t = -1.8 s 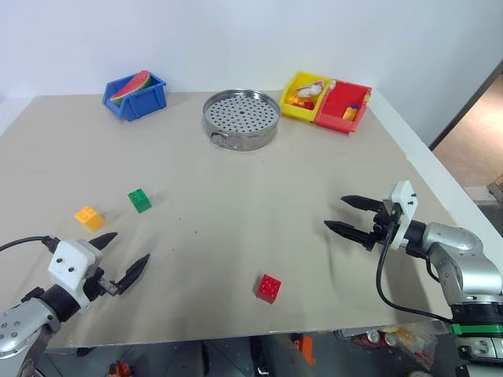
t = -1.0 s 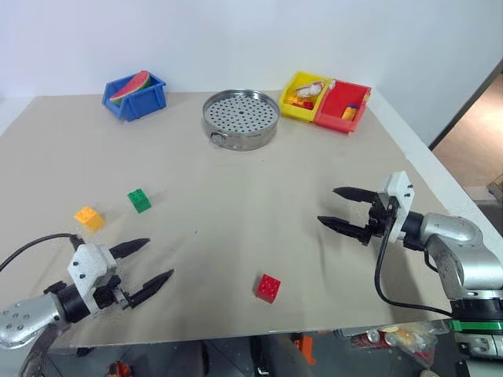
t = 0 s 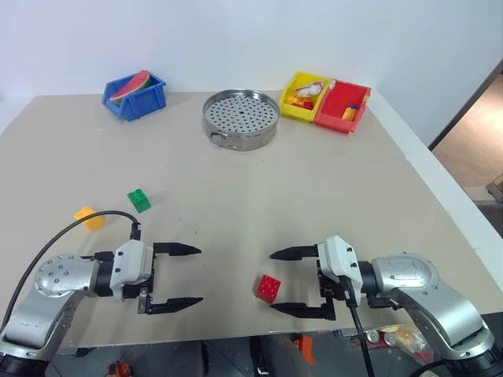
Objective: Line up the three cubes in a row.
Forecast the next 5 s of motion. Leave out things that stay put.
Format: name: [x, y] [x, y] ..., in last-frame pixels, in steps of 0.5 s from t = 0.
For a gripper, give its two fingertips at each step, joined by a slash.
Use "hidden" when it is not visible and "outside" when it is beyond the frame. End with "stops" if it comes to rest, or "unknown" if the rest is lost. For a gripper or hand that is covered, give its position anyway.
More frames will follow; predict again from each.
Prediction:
red cube block: [268, 288] [268, 288] [268, 288] [265, 287] [268, 272] [273, 253] [268, 236] [263, 230] stops
left gripper: [202, 251]/[204, 298] [204, 247]/[206, 294] [204, 247]/[207, 293] [206, 246]/[208, 292] [204, 246]/[207, 291] [202, 245]/[206, 290] [197, 241]/[205, 284] [185, 230]/[197, 269] [155, 207]/[175, 238] [126, 184]/[154, 208] [123, 178]/[147, 198]
right gripper: [269, 257]/[269, 306] [265, 264]/[265, 311] [266, 269]/[266, 313] [264, 274]/[262, 300] [267, 261]/[265, 283] [272, 243]/[270, 264] [267, 226]/[266, 244] [261, 215]/[260, 236] [257, 203]/[257, 233] [254, 192]/[254, 230] [251, 187]/[248, 226]

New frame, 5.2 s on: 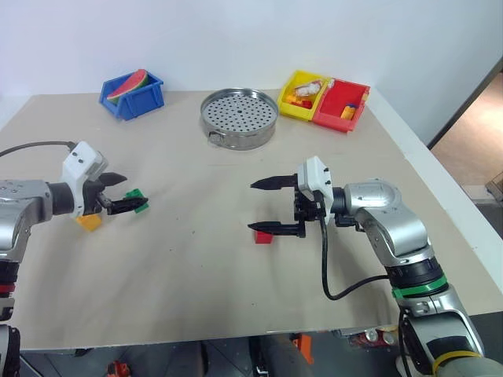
green cube block: [138, 200] [138, 200] [138, 200] [155, 200] [187, 212] [220, 232] [229, 233] stops
left gripper: [127, 179]/[149, 199] [127, 188]/[145, 208] [140, 196]/[150, 209] [157, 195]/[165, 208] [190, 205]/[195, 221] [223, 225]/[226, 242] [232, 226]/[235, 244] [232, 227]/[235, 245] [233, 229]/[236, 247] [237, 217]/[240, 251] [208, 174]/[220, 204]
right gripper: [250, 186]/[247, 225] [257, 192]/[253, 229] [259, 192]/[255, 230] [260, 191]/[256, 229] [266, 187]/[262, 225] [276, 189]/[270, 226] stops

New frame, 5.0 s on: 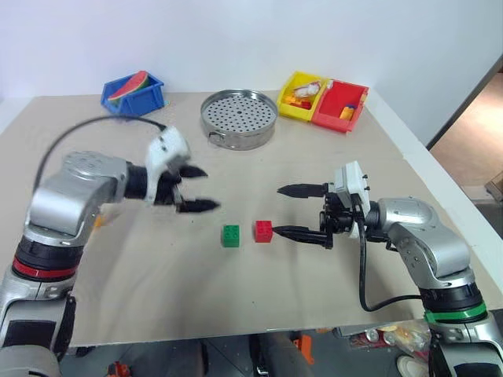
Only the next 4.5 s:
yellow cube block: [87, 218] [87, 218] [87, 218] [83, 221] [88, 220] [93, 219] [156, 225] [188, 234] [187, 238] [186, 243]
left gripper: [208, 174]/[220, 204] [87, 157]/[127, 165] [56, 192]/[92, 201] [70, 196]/[102, 207] [81, 203]/[108, 212] [92, 211]/[113, 218] [163, 220]/[173, 232] [199, 229]/[203, 245] [199, 233]/[201, 250] [198, 238]/[200, 254]
right gripper: [277, 191]/[271, 229] [269, 185]/[265, 222] [264, 188]/[262, 225] [270, 193]/[268, 231] [271, 191]/[268, 229] [271, 189]/[268, 227] [274, 187]/[270, 226] [276, 188]/[272, 227] [277, 191]/[273, 230] [278, 194]/[275, 232]

